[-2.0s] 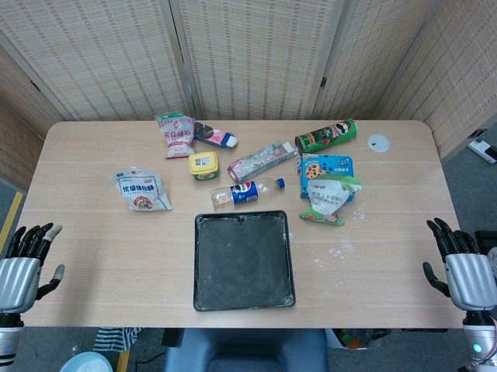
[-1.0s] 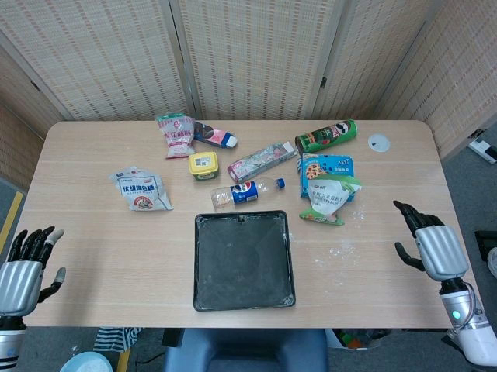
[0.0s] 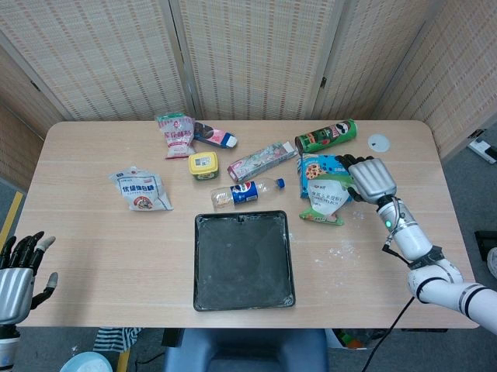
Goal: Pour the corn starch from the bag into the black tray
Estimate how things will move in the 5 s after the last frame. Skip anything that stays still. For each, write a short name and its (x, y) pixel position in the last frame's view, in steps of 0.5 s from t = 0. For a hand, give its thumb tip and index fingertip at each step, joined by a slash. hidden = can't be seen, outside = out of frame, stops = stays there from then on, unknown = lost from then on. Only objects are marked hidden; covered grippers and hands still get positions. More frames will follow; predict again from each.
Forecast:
green and white corn starch bag: (328, 198) (327, 199) (325, 202) (325, 207) (321, 215) (315, 227) (303, 236) (292, 234) stops
left robot hand: (55, 274)/(54, 238) (51, 277)/(50, 241) (51, 278)/(50, 243) (56, 279)/(56, 244) (59, 279)/(60, 244) (61, 279)/(62, 245) (61, 280)/(64, 246) (62, 279)/(64, 246) (64, 279)/(66, 246) stops
right robot hand: (349, 189)/(336, 157) (344, 188)/(335, 165) (341, 191)/(336, 172) (340, 198)/(338, 183) (334, 210)/(334, 201) (327, 224)/(327, 216) (318, 234)/(313, 224) (314, 253)/(304, 236) (340, 246)/(326, 228) (335, 249)/(320, 209) (314, 253)/(298, 212)

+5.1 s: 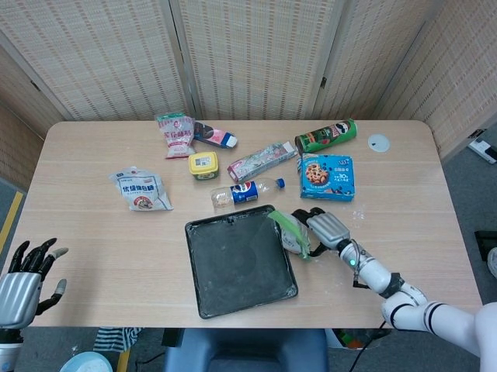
green and white corn starch bag: (291, 234) (290, 235) (292, 237) (291, 233) (278, 228) (263, 228) (258, 230) (261, 229) (278, 228) (301, 229) (298, 237)
left robot hand: (64, 280)/(68, 250) (62, 281)/(66, 252) (61, 283)/(65, 254) (61, 282)/(65, 255) (60, 282)/(63, 255) (59, 283)/(62, 255) (60, 283)/(63, 256) (62, 284)/(65, 257) (67, 285)/(71, 258) (75, 285)/(80, 258) (78, 285)/(85, 259)
right robot hand: (309, 254)/(293, 214) (306, 251)/(288, 215) (306, 246)/(294, 217) (308, 233)/(297, 206) (298, 225)/(282, 195) (283, 226)/(264, 196) (278, 230)/(260, 198) (280, 229)/(269, 198) (292, 232)/(286, 202) (310, 239)/(305, 209) (308, 246)/(301, 218)

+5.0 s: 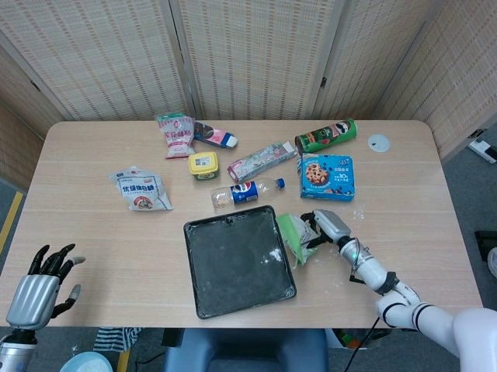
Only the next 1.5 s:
left robot hand: (78, 285)/(85, 259) (78, 285)/(83, 258) (78, 281)/(84, 255) (78, 274)/(83, 247)
right robot hand: (308, 246)/(301, 218) (303, 253)/(291, 219) (313, 247)/(303, 211) (353, 246)/(345, 212)

